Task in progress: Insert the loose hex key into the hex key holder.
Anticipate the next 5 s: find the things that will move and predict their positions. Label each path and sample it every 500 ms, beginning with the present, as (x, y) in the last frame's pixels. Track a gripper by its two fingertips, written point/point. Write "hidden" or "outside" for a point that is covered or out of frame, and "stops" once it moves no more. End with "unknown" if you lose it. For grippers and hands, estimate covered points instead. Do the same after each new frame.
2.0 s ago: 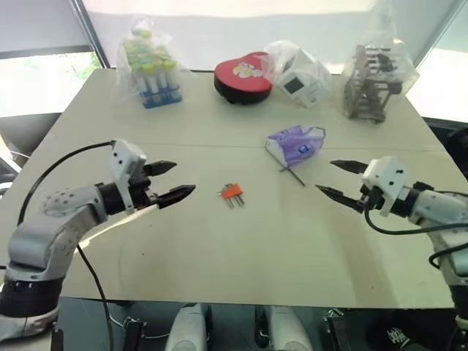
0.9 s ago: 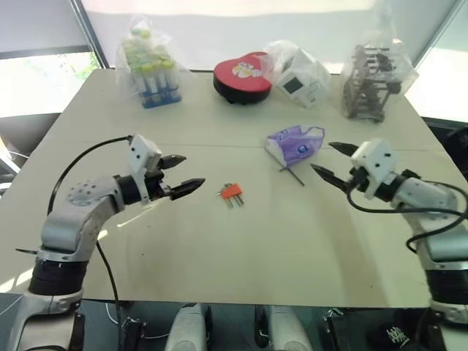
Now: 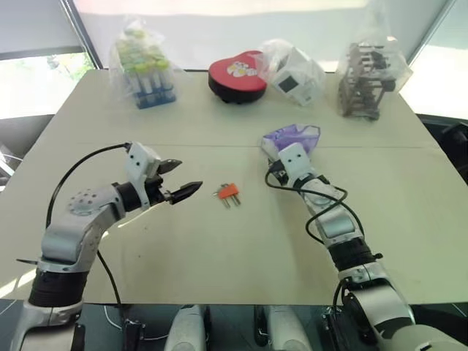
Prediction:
purple tissue pack: (292, 144) (302, 138) (370, 119) (461, 189) (445, 199) stops
orange hex key holder: (230, 193) (230, 193) (230, 193) (230, 193) (230, 193) (230, 193) (230, 193) (221, 193) (221, 193) (222, 184) (231, 152)
left gripper: (183, 162)/(203, 182) (183, 162)/(205, 183) (186, 157)/(208, 178) (192, 158)/(213, 178) (192, 159)/(212, 178) (188, 159)/(208, 180) (179, 169)/(200, 190) (165, 175)/(189, 195) (159, 176)/(184, 194) (162, 169)/(187, 188) (172, 150)/(195, 168)
right gripper: (294, 140)/(268, 148) (304, 138)/(285, 143) (368, 124)/(353, 126) (465, 180)/(450, 180) (466, 186)/(437, 186) (290, 153)/(268, 173) (255, 167)/(246, 195) (227, 173)/(223, 203) (228, 175)/(225, 202) (231, 176)/(228, 188) (243, 142)/(239, 158)

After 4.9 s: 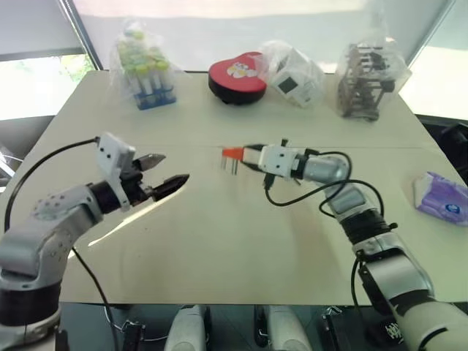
orange hex key holder: (233, 156) (227, 137) (224, 136) (223, 139) (223, 142) (214, 152) (207, 160) (207, 160) (207, 160) (212, 152) (219, 141)
metal L-shaped hex key: (291, 175) hidden hidden hidden hidden hidden (291, 175) (291, 174) (291, 173) (267, 142) (236, 104)
left gripper: (166, 156)/(190, 175) (198, 125)/(216, 143) (212, 126)/(230, 141) (223, 134)/(236, 141) (226, 137)/(235, 143) (216, 148)/(226, 153) (209, 156)/(218, 162) (210, 156)/(218, 162) (210, 156)/(219, 162) (214, 148)/(223, 154) (220, 137)/(229, 143)
right gripper: (244, 146)/(240, 161) (242, 126)/(237, 144) (240, 125)/(235, 144) (238, 129)/(234, 147) (242, 137)/(238, 149) (265, 143)/(256, 156) (289, 150)/(275, 162) (288, 158)/(279, 166) (287, 166)/(282, 169) (265, 130)/(261, 134) (239, 84)/(235, 91)

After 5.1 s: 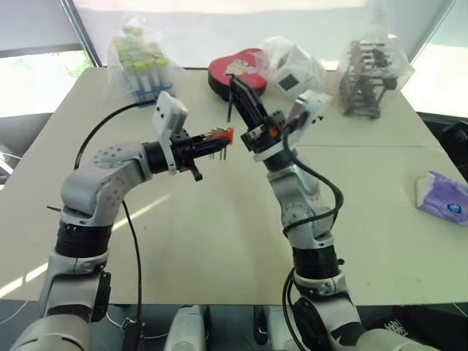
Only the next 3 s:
orange hex key holder: (220, 139) (221, 137) (222, 134) (224, 132) (260, 154) (254, 193) (254, 201)
metal L-shaped hex key: (230, 96) (230, 104) (231, 113) (233, 140) (269, 157) (262, 195) (261, 203)
left gripper: (221, 135)/(230, 141) (222, 133)/(230, 139) (223, 130)/(231, 136) (224, 127)/(233, 133) (262, 148)/(270, 153) (256, 187)/(262, 191) (230, 191)/(246, 203)
right gripper: (233, 75)/(230, 82) (235, 83)/(225, 91) (239, 92)/(222, 102) (254, 105)/(223, 124) (320, 130)/(290, 148) (323, 141)/(292, 156) (314, 146)/(287, 169)

